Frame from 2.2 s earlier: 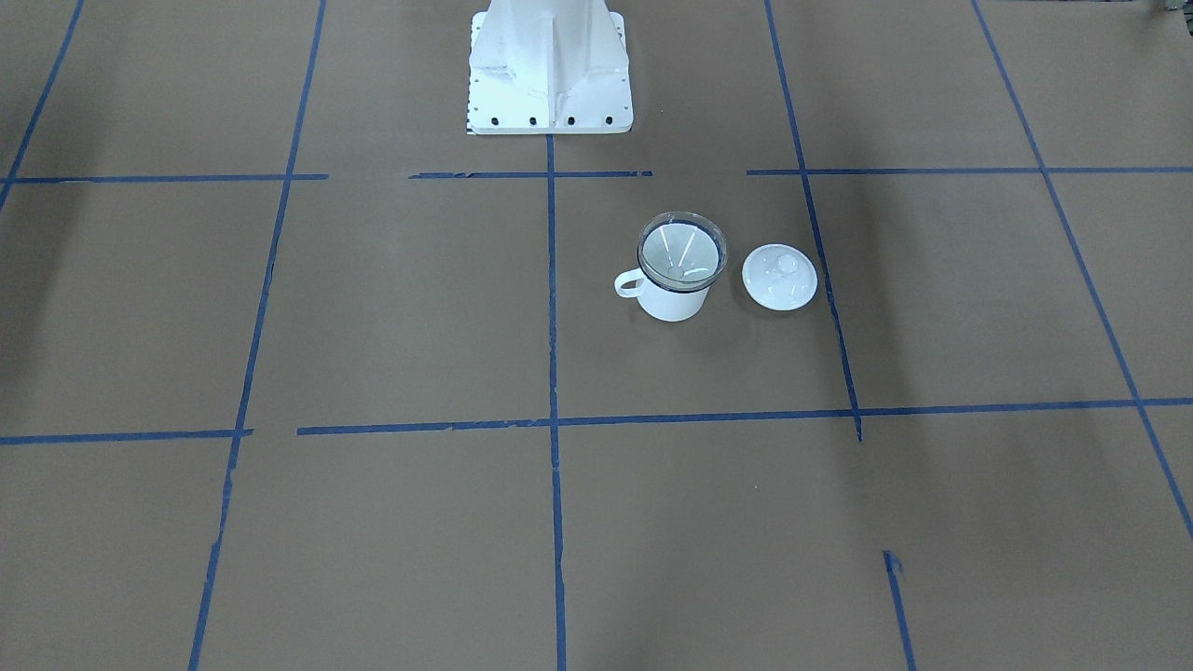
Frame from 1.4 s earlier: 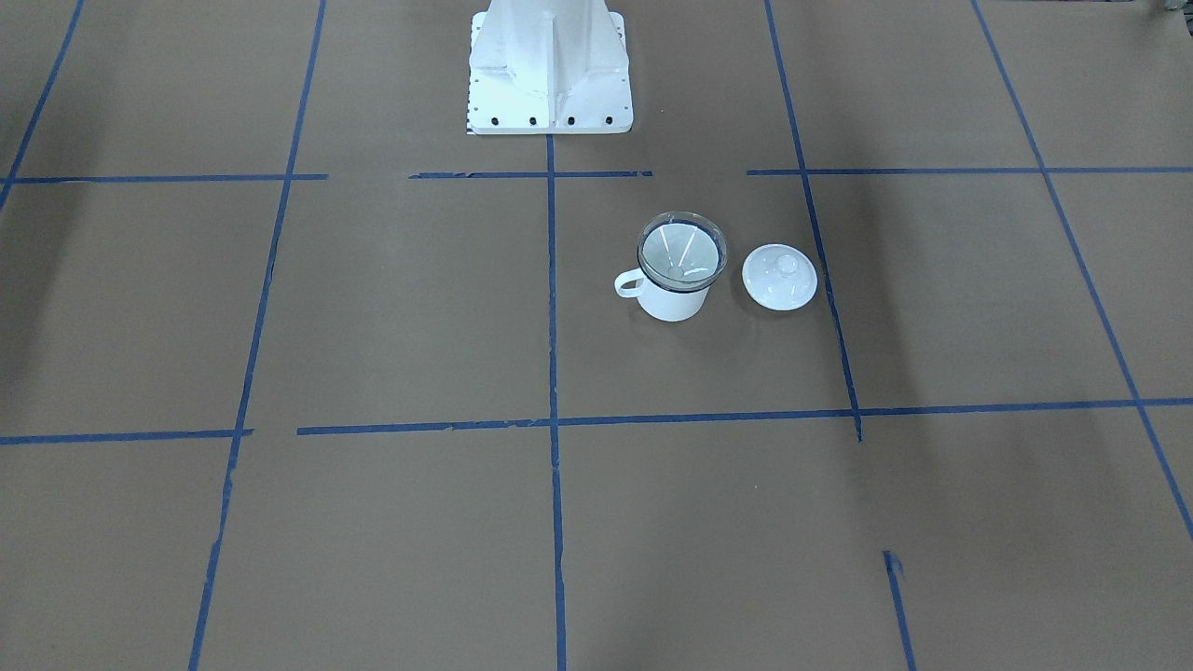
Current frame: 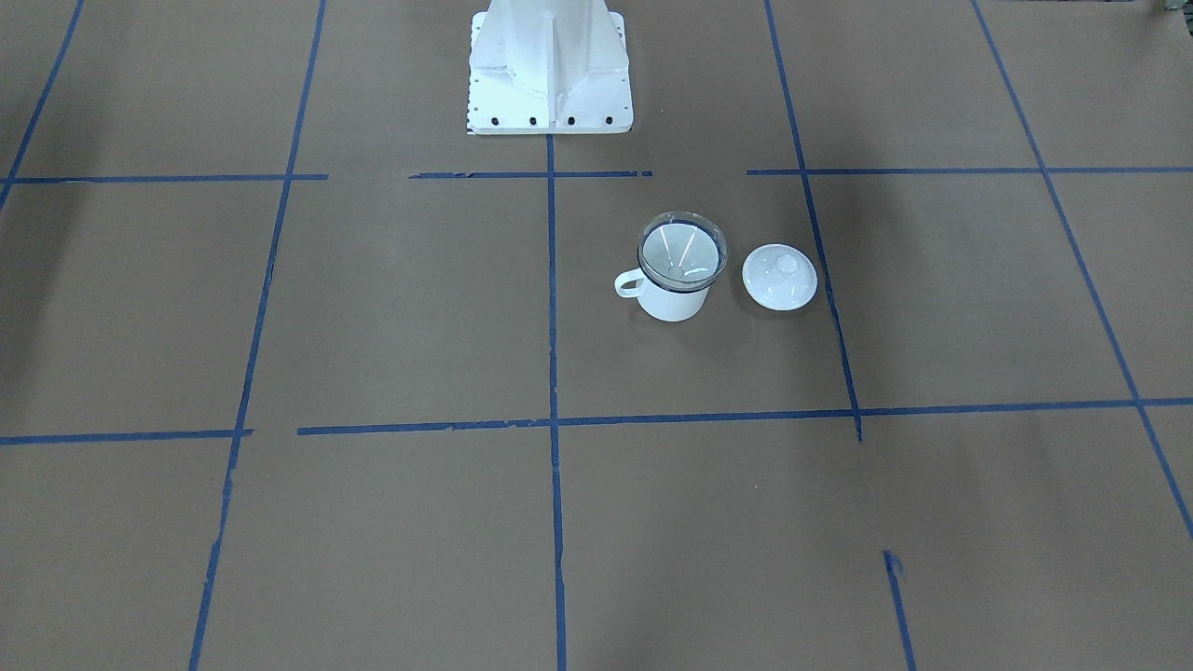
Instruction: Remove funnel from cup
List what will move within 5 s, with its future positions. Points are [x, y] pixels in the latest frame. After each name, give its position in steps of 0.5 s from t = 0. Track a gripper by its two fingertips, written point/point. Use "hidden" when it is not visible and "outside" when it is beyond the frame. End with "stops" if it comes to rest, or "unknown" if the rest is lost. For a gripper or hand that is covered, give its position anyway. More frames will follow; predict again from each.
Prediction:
clear plastic funnel: [682, 255] [682, 255] [682, 255] [682, 255] [682, 255] [682, 255] [682, 255] [682, 255] [698, 264] [719, 275] [742, 309]
robot's left gripper: outside [1116, 285]/[1059, 302] [935, 295]/[886, 331] [789, 259]/[748, 309] [726, 253]/[688, 304] [691, 241]/[656, 293] [687, 254]/[657, 301] [674, 275]/[665, 289] [665, 272]/[664, 273] [687, 270]/[685, 271] [725, 329]/[725, 331]

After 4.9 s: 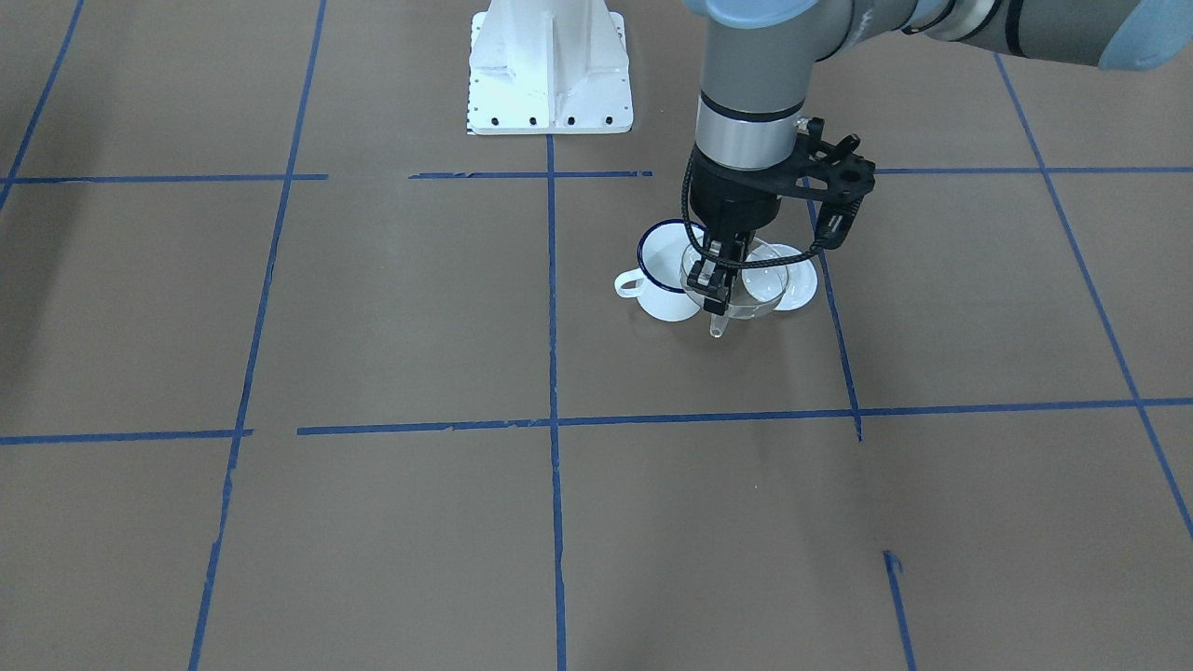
clear plastic funnel: [734, 283] [764, 389] [788, 461] [793, 480] [783, 466] [774, 452] [771, 449] [779, 460] [784, 470] stops
robot's left gripper: [718, 310]/[717, 312] [755, 400]/[754, 401] [795, 485]/[794, 485] [782, 479]/[782, 480] [759, 452]/[759, 453] [764, 449]/[764, 450] [774, 456]/[774, 456] [788, 470]/[787, 471] [788, 475]/[788, 476] [793, 451]/[787, 470] [786, 394]/[764, 421]

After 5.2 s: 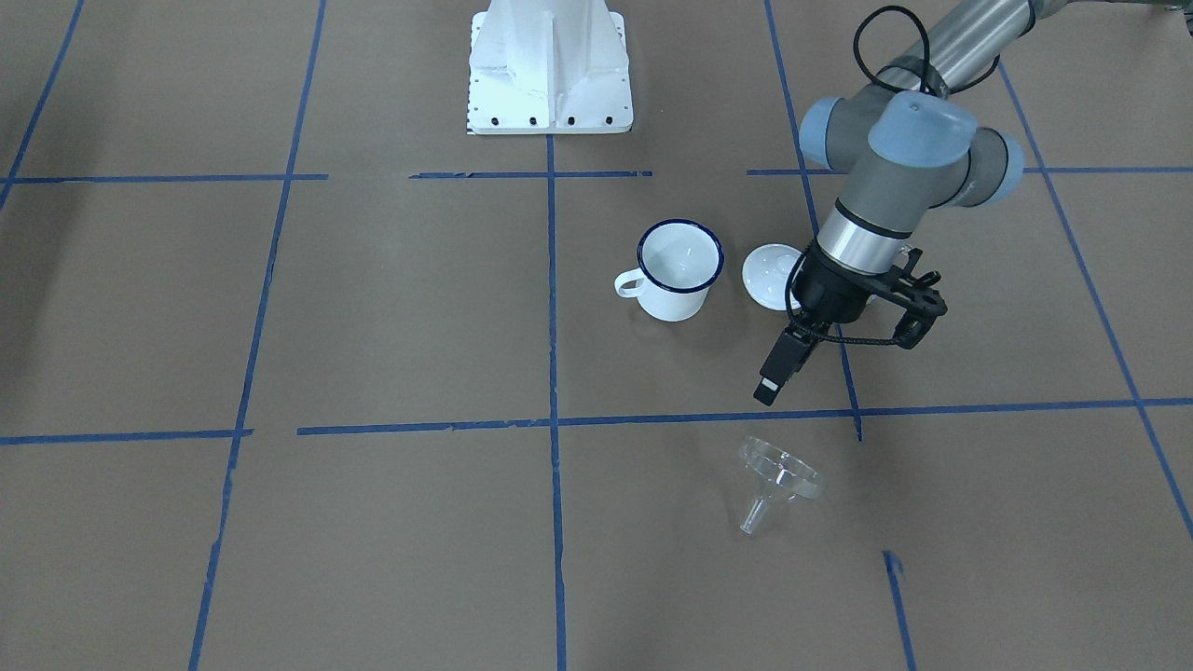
white round lid: [779, 276] [779, 276] [779, 276] [779, 276] [779, 276] [777, 270] [772, 257] [755, 249] [721, 252] [696, 253] [688, 252]
robot's left gripper: [790, 370]/[763, 400] [820, 296]/[782, 332] [833, 258]/[791, 293] [806, 253]/[765, 285] [804, 254]/[768, 283] [789, 259]/[771, 274] [793, 235]/[777, 249] [768, 221]/[752, 237] [726, 231]/[709, 247] [708, 230]/[692, 246] [699, 229]/[683, 246]

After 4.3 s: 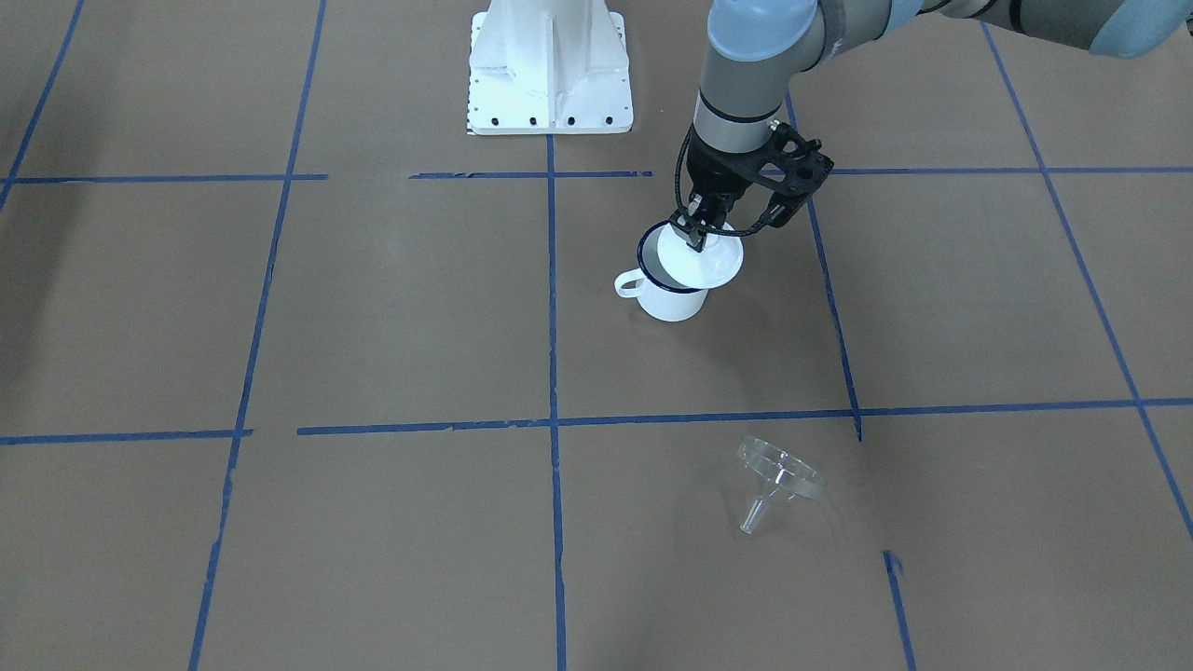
robot's left gripper: [713, 230]/[697, 247] [701, 228]/[685, 245] [697, 229]/[680, 245] [695, 226]/[677, 244] [708, 212]/[668, 249] [792, 241]/[738, 272] [1054, 280]/[981, 299] outside outside stops

